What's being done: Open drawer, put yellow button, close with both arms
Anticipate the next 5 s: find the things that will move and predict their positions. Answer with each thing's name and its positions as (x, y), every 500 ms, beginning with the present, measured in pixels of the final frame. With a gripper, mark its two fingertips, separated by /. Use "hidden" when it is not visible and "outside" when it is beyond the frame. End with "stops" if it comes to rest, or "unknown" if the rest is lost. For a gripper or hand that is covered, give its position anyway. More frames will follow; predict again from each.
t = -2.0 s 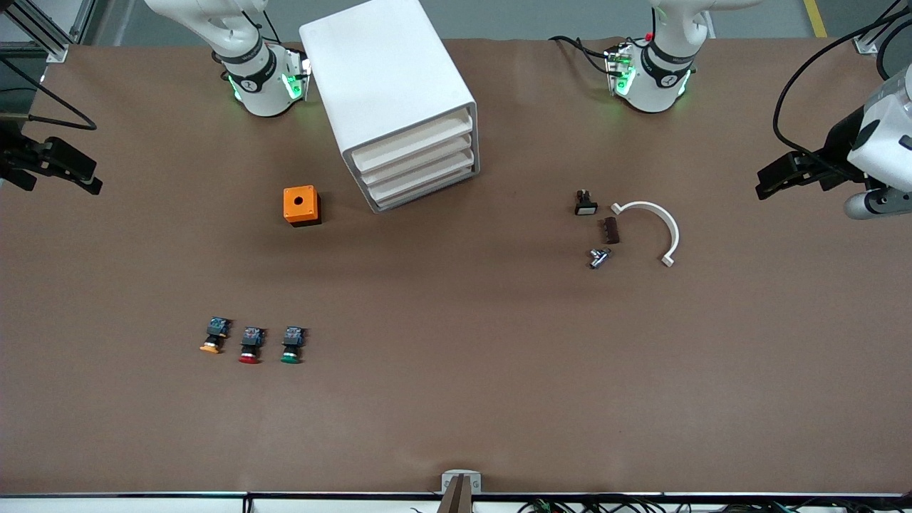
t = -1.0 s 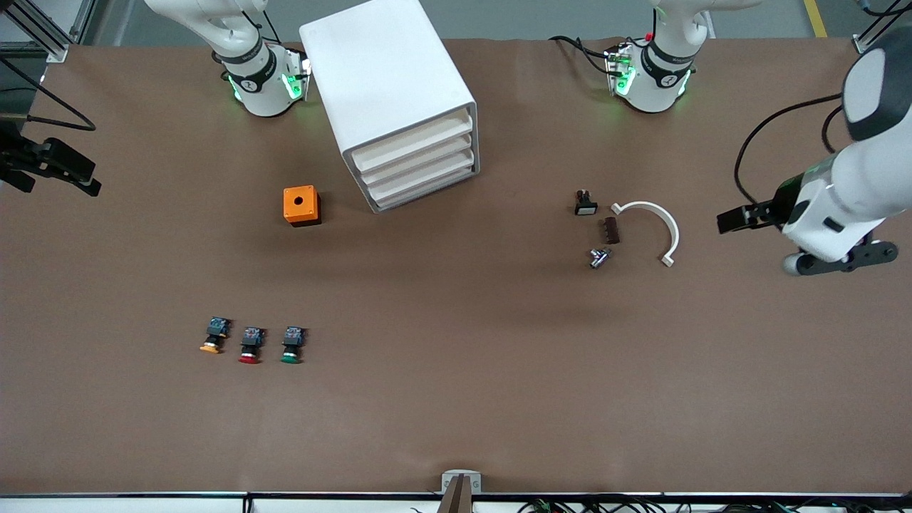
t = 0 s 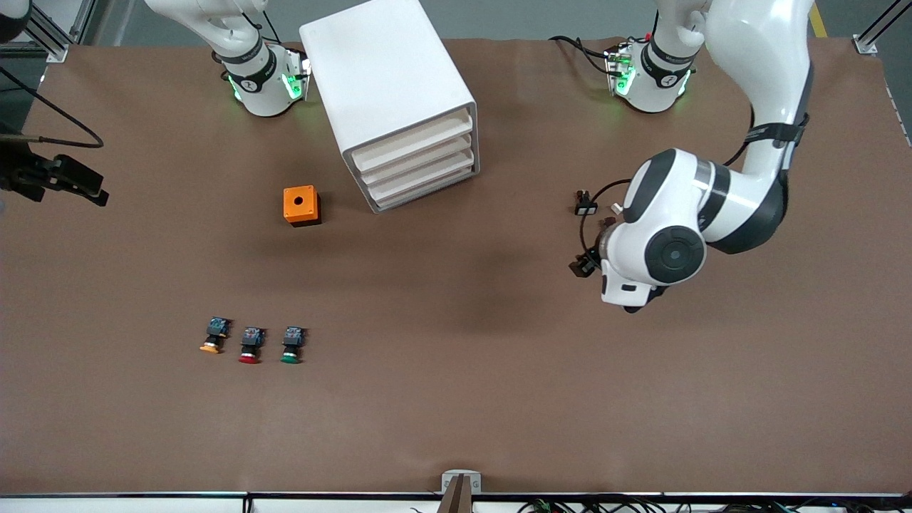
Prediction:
white drawer: (398, 103) (398, 103) (398, 103) (398, 103) (398, 103) (398, 103) (398, 103) (424, 155) (424, 169) stops
robot's left gripper: (580, 259)/(615, 231) (522, 243)/(540, 207) (482, 223)/(488, 184) (457, 211)/(453, 177) (443, 186)/(437, 161) (431, 155)/(426, 135) (425, 141)/(424, 137) (453, 188)/(453, 185) (469, 217)/(468, 196) (521, 259)/(517, 224) (621, 284)/(617, 242)
robot's right gripper: (45, 197)/(104, 201) (68, 221)/(124, 225) (98, 248)/(150, 251) (130, 278)/(178, 280) (162, 307)/(205, 309) (174, 318)/(214, 321) (180, 326)/(218, 331) (194, 325)/(230, 331) (201, 324)/(229, 328) (209, 325)/(224, 328) (206, 330)/(222, 332)

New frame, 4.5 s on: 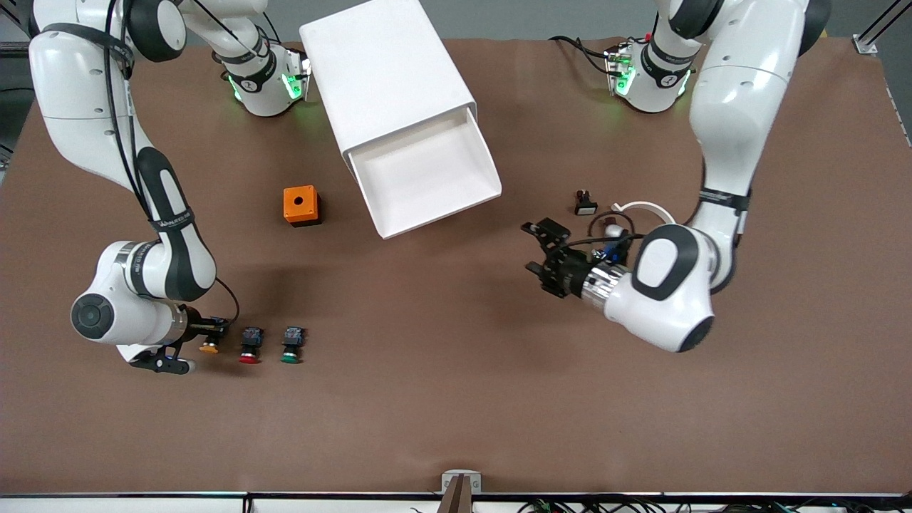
yellow push button: (215, 335) (211, 326) (207, 317) (254, 279) (334, 223) (385, 207) (417, 205) (431, 203) stops
robot's left gripper: (528, 263)/(524, 227) (627, 284)/(623, 242) (679, 288)/(682, 241) (716, 284)/(729, 235) (710, 280)/(741, 241) (716, 280)/(756, 252) (672, 271)/(714, 249) (613, 265)/(656, 248) (534, 270)/(575, 257) (479, 251)/(517, 234) (437, 216)/(475, 200)
robot's right gripper: (209, 325)/(224, 328) (205, 331)/(221, 333) (190, 317)/(208, 319) (252, 260)/(267, 270) (346, 202)/(359, 217) (414, 183)/(423, 199) (436, 187)/(444, 203) (429, 187)/(441, 214) (339, 213)/(365, 249) (211, 244)/(251, 266) (105, 246)/(156, 252)

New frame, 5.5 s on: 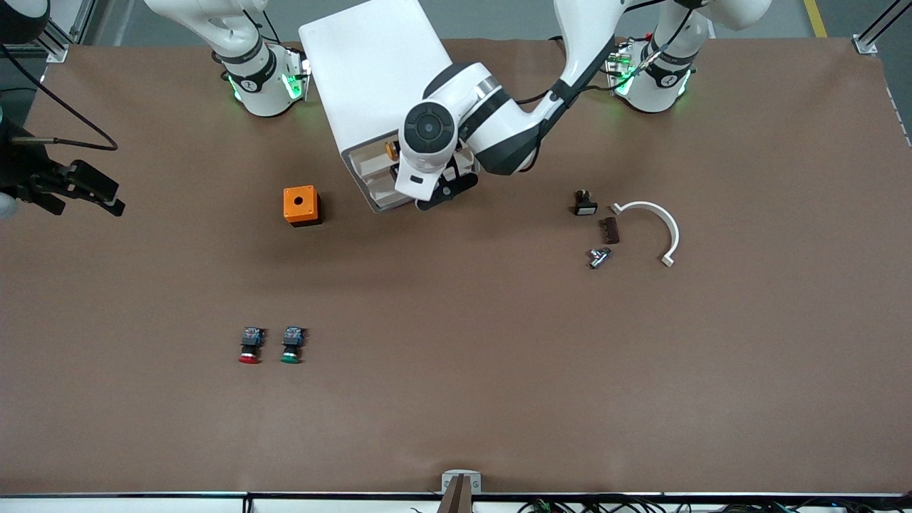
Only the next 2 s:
robot's left gripper: (407, 173)/(443, 155) (408, 165)/(441, 143) (520, 266)/(551, 232) (712, 300)/(753, 273) (799, 222)/(855, 206)

